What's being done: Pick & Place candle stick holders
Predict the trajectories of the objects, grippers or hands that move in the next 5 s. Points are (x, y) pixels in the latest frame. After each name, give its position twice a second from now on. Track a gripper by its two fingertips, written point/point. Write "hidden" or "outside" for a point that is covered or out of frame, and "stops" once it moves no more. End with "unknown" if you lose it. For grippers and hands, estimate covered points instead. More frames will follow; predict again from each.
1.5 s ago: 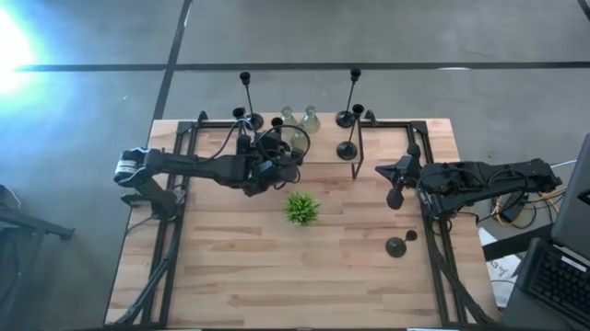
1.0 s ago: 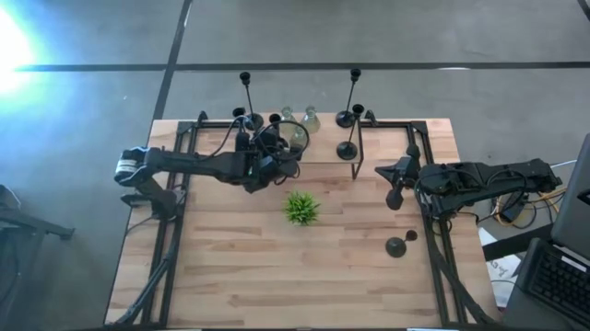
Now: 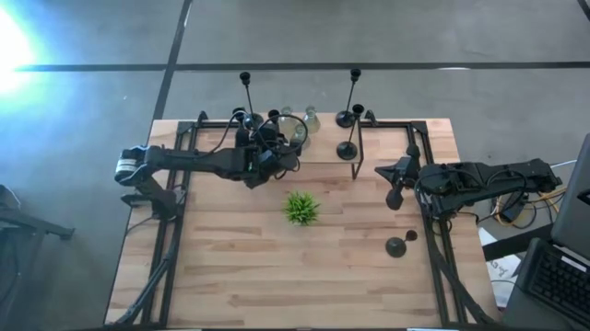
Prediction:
robot's left gripper: (272, 121)/(275, 122) (272, 121)/(274, 121) (270, 120)/(275, 121) (268, 120)/(279, 122) (272, 126)/(283, 128) (275, 141)/(286, 146) (262, 204)/(269, 215) (256, 219)/(259, 230) (249, 220)/(249, 231) stops
robot's right gripper: (375, 170)/(375, 170) (375, 170)/(375, 170) (375, 170)/(375, 170) (375, 170)/(375, 170) (375, 170)/(375, 170) (374, 173)/(374, 173) (374, 180)/(374, 180) (366, 200)/(366, 200) (386, 221)/(386, 221) (404, 250)/(404, 250) (410, 248)/(410, 248)

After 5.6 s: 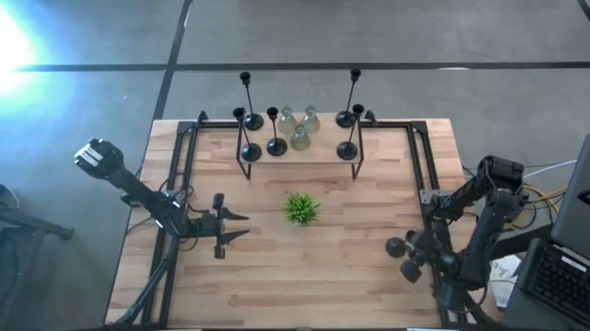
short black candlestick holder: (400, 244) (395, 237) (365, 211) (336, 180) (330, 168) (324, 157) (322, 146) (322, 139) stops
robot's right gripper: (402, 245)/(405, 241) (399, 240)/(399, 240) (366, 212)/(366, 212) (332, 174)/(332, 174) (316, 156)/(316, 155) (319, 154)/(319, 154) (323, 144)/(324, 144) (325, 139)/(325, 139) (322, 137)/(323, 137) stops

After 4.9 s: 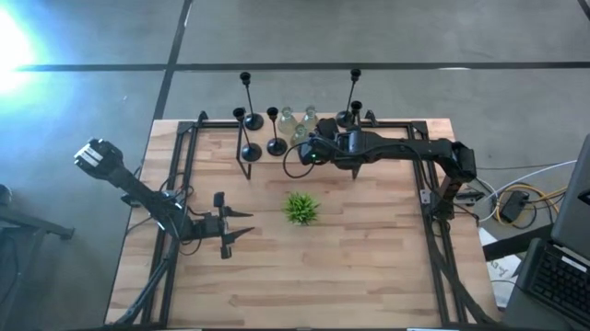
robot's left gripper: (252, 215)/(254, 227) (252, 215)/(254, 227) (252, 215)/(254, 227) (252, 215)/(254, 227) (253, 215)/(255, 227) (246, 198)/(250, 209) (245, 210)/(245, 214) (241, 208)/(241, 208) (244, 195)/(244, 195) stops
robot's right gripper: (321, 137)/(322, 137) (317, 140)/(323, 138) (318, 142)/(326, 139) (322, 143)/(330, 140) (319, 157)/(327, 152) (346, 181)/(351, 178) (371, 199)/(371, 199) (359, 212)/(359, 212) (351, 199)/(351, 199) (363, 198)/(363, 198) (361, 195)/(361, 195)

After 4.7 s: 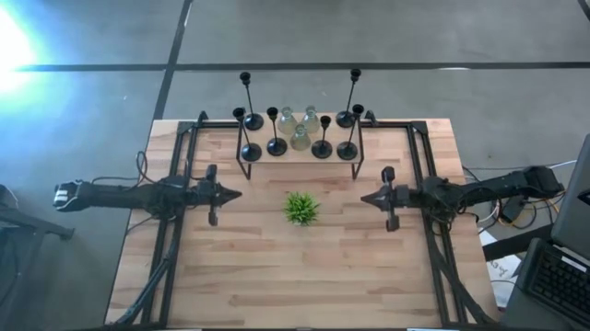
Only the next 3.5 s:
robot's left gripper: (242, 195)/(242, 195) (241, 193)/(242, 195) (240, 193)/(240, 195) (234, 188)/(234, 190) stops
robot's right gripper: (361, 198)/(361, 198) (360, 195)/(360, 195) (360, 197)/(360, 197) (366, 203)/(366, 203) (374, 196)/(374, 196) stops

